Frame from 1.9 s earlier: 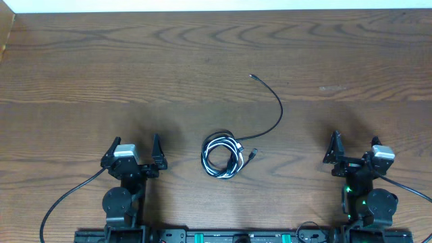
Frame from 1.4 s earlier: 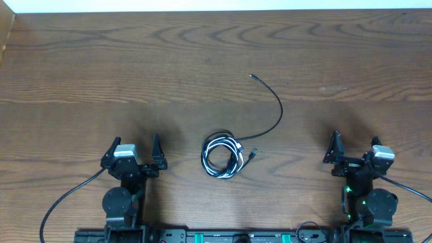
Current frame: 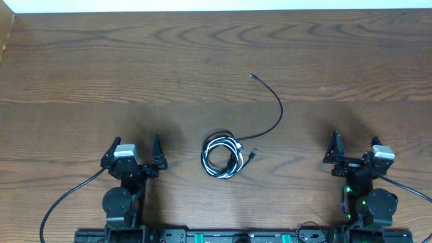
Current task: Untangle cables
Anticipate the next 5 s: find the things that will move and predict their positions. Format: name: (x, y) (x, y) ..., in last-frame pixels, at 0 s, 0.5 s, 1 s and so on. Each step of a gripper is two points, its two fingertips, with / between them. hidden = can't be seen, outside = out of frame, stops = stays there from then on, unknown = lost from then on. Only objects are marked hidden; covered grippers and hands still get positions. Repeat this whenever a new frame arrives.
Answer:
robot's left gripper: (120, 140)/(155, 136) (120, 140)/(155, 136) (121, 137)/(156, 134) (107, 127)/(147, 126) (94, 107)/(141, 109) (109, 112)/(152, 111) (140, 121)/(172, 111) (149, 142)/(179, 130) (177, 152)/(210, 147) (182, 151)/(208, 148) (190, 156)/(215, 154)

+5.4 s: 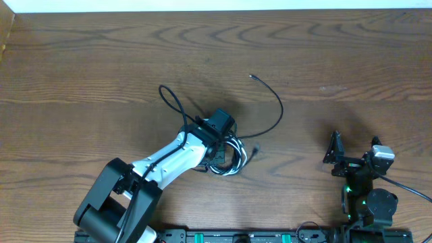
black cable: (235, 143) (237, 132) (244, 123) (267, 127) (276, 133) (284, 138) (294, 143) (300, 146) (289, 144) (265, 139) (252, 140)
white cable: (227, 155) (231, 144) (239, 135) (259, 135) (267, 138) (274, 143) (285, 148) (295, 152) (282, 150) (254, 146) (240, 149)
robot's left gripper: (206, 158)/(208, 158) (211, 154)/(213, 153) (218, 143)/(220, 142) (239, 134)/(241, 135) (248, 136)/(250, 136) (260, 139)/(262, 140) (271, 144)/(273, 145) (292, 144)/(293, 145) (277, 138)/(278, 138) (235, 134)/(237, 133) (206, 156)/(234, 146)
robot's right gripper: (336, 133)/(372, 138) (336, 133)/(372, 138) (336, 132)/(373, 137) (300, 151)/(310, 146) (303, 149)/(304, 151) (300, 151)/(300, 153) (298, 152)/(298, 152) (299, 151)/(299, 151) (289, 151)/(300, 155) (286, 155)/(297, 162) (285, 155)/(297, 161)

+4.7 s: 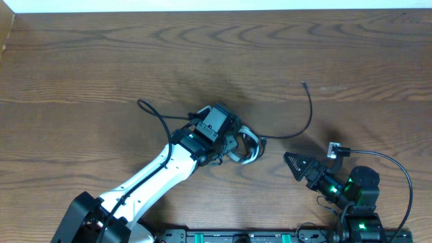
black cable: (256, 136) (250, 143) (247, 145) (247, 145) (247, 145) (248, 144) (252, 138) (249, 127) (245, 127) (232, 130) (225, 132)
white cable: (242, 144) (238, 153) (236, 157) (236, 157) (236, 157) (237, 156) (243, 150) (245, 141) (244, 140) (236, 143) (232, 145)
robot's left gripper: (217, 149)/(231, 141) (203, 143)/(232, 144) (210, 137)/(234, 151) (219, 132)/(240, 148) (219, 133)/(237, 149) (221, 133)/(237, 147) (229, 138)/(230, 139) (226, 134)/(228, 134) (220, 146)/(222, 145) (214, 156)/(216, 154) (215, 158)/(217, 156)

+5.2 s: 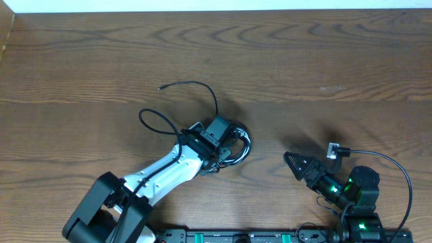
black cable: (224, 132) (238, 131) (251, 129) (260, 132) (265, 136) (264, 136) (260, 137) (253, 135) (226, 123) (217, 122) (221, 127)
white cable: (232, 145) (243, 143) (254, 142) (262, 144) (266, 148) (264, 149) (258, 150) (250, 149) (225, 136) (219, 134) (224, 138)
robot's left gripper: (215, 158)/(216, 156) (227, 146)/(228, 145) (238, 138)/(240, 138) (242, 142)/(244, 142) (247, 147)/(249, 147) (246, 145)/(248, 146) (248, 146)/(249, 146) (232, 145)/(234, 144) (201, 139)/(203, 137) (199, 140)/(201, 138) (199, 146)/(222, 135)
robot's right gripper: (286, 155)/(295, 163) (283, 155)/(293, 151) (284, 157)/(291, 153) (272, 163)/(280, 159) (270, 159)/(279, 157) (267, 153)/(272, 153) (254, 158)/(255, 157) (248, 160)/(248, 160) (250, 173)/(250, 173) (249, 174)/(249, 171) (254, 162)/(257, 161)

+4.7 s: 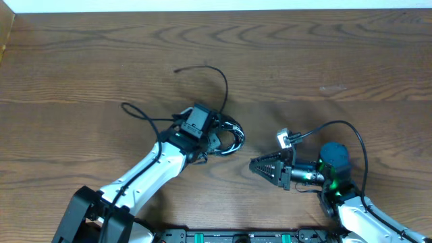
black cable: (221, 126) (221, 127) (221, 124) (222, 127) (224, 134) (233, 129) (245, 132) (251, 137) (248, 138) (246, 138) (245, 117)
white cable: (225, 138) (224, 138) (225, 136) (226, 138) (227, 145) (236, 141) (246, 143) (249, 144) (245, 146) (242, 146) (242, 122)
robot's left gripper: (202, 147)/(215, 139) (188, 138)/(213, 129) (191, 134)/(211, 134) (192, 144)/(211, 144) (204, 145)/(206, 145) (214, 135)/(216, 136) (223, 139)/(225, 139) (241, 141)/(243, 142) (236, 145)/(238, 146) (229, 138)/(231, 139) (226, 116)/(228, 117)
robot's right gripper: (250, 165)/(252, 162) (254, 162)/(259, 160) (255, 160)/(263, 158) (255, 159)/(264, 157) (256, 157)/(266, 155) (254, 151)/(263, 147) (252, 151)/(257, 148) (259, 144)/(266, 145) (255, 144)/(263, 144) (253, 151)/(268, 150) (262, 158)/(275, 152)

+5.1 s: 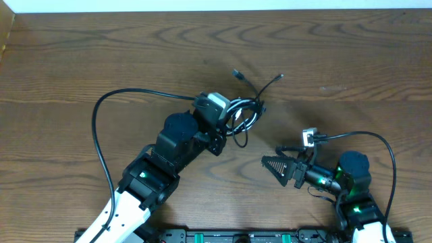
black cable: (244, 112) (241, 110) (240, 119) (251, 127) (266, 134) (277, 139) (280, 143) (268, 139) (268, 141) (272, 144) (265, 138)
white cable: (242, 115) (237, 112) (236, 122) (248, 131) (261, 138) (272, 144) (276, 148) (262, 144) (263, 146) (268, 150) (261, 144)
robot's left gripper: (227, 111)/(229, 112) (219, 110)/(221, 110) (217, 120)/(218, 120) (230, 125)/(231, 126) (249, 131)/(250, 132) (265, 138)/(267, 139) (270, 143)/(271, 144) (248, 138)/(250, 139) (268, 146)/(270, 147) (264, 153)/(266, 154) (241, 130)/(243, 131)
robot's right gripper: (263, 159)/(275, 150) (268, 150)/(279, 145) (275, 145)/(275, 145) (272, 147)/(273, 147) (271, 148)/(272, 148) (271, 148)/(272, 148) (275, 144)/(275, 144) (275, 145)/(275, 145) (278, 148)/(278, 148) (274, 146)/(281, 148) (270, 151)/(285, 152)

